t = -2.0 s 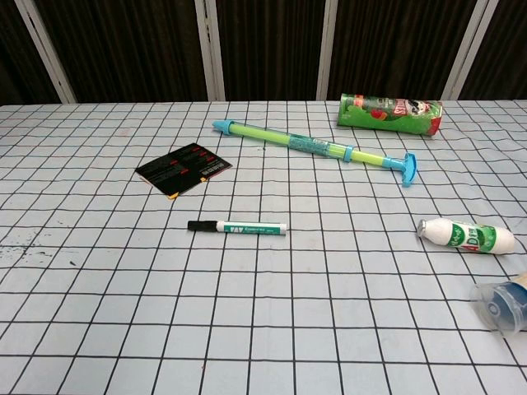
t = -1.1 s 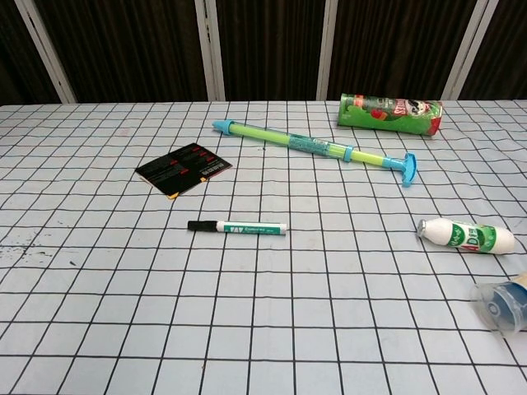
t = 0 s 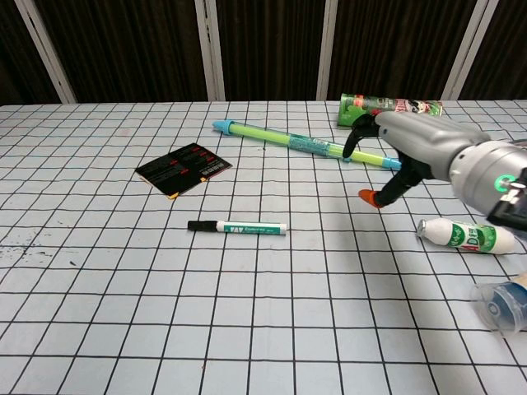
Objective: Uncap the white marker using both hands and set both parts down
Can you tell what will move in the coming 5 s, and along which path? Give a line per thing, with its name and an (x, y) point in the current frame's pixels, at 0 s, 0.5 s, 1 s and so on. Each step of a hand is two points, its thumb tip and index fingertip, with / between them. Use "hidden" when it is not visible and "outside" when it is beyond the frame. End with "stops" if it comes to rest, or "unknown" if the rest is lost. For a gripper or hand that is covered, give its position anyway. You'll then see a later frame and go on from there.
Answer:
white marker with green label: (245, 228) (245, 228) (245, 228) (245, 228) (245, 229) (245, 231) (244, 233) (243, 234) (233, 221) (248, 174) (309, 118)
black marker cap: (203, 226) (203, 226) (203, 226) (203, 226) (203, 228) (202, 229) (200, 232) (199, 232) (187, 218) (198, 167) (248, 122)
right robot hand: (361, 193)/(346, 156) (305, 227)/(294, 194) (274, 234)/(267, 204) (269, 238)/(265, 217) (268, 237)/(266, 222) (266, 239)/(266, 224) (265, 241)/(265, 226) (263, 241)/(264, 228) (254, 230)/(257, 215) (272, 185)/(275, 169) (333, 125)/(333, 107)

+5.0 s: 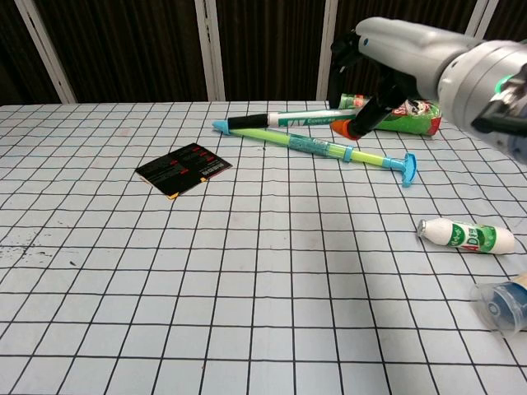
white marker with green label: (309, 118) (302, 94) (264, 100) (249, 97) (242, 95) (246, 95) (240, 96) (246, 94) (248, 96) (250, 96) (255, 99)
black marker cap: (248, 122) (233, 94) (195, 103) (179, 102) (172, 97) (176, 96) (169, 100) (176, 95) (178, 96) (181, 96) (185, 100)
left robot hand: outside (0, 120)/(25, 39) (52, 111)/(76, 40) (94, 116)/(115, 57) (137, 116)/(153, 69) (161, 118)/(175, 78) (170, 115)/(176, 86) (174, 114)/(179, 85) (175, 109)/(181, 80) (177, 113)/(183, 85) (176, 110)/(179, 88)
right robot hand: (333, 125)/(333, 107) (330, 104)/(332, 82) (296, 108)/(297, 87) (282, 104)/(284, 82) (274, 104)/(277, 82) (276, 104)/(280, 83) (272, 104)/(274, 82) (278, 103)/(282, 81) (279, 105)/(282, 84) (281, 105)/(284, 84) (286, 107)/(289, 86)

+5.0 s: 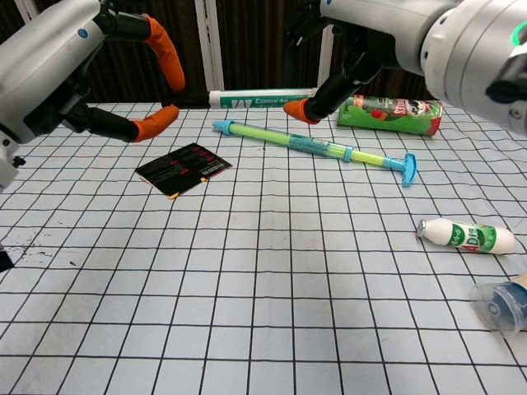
white marker with green label: (255, 99) (255, 99) (258, 98) (261, 100) (259, 101) (271, 91) (308, 113) (309, 149) (293, 213) (286, 245) (286, 247)
black marker cap: (185, 100) (185, 99) (189, 99) (191, 102) (189, 102) (172, 96) (100, 131) (85, 179) (109, 197) (124, 203) (126, 204)
left robot hand: (176, 110)/(179, 88) (179, 112)/(184, 86) (181, 113)/(187, 88) (188, 116)/(191, 92) (184, 115)/(186, 92) (167, 109)/(168, 87) (96, 143)/(97, 122) (81, 189)/(82, 172) (83, 195)/(86, 138) outside outside
right robot hand: (286, 107)/(289, 86) (284, 108)/(288, 86) (289, 107)/(292, 86) (291, 109)/(295, 88) (290, 109)/(294, 89) (302, 102)/(308, 81) (337, 123)/(340, 104) (338, 161)/(341, 144) (320, 215)/(318, 193) (342, 197)/(334, 156) outside

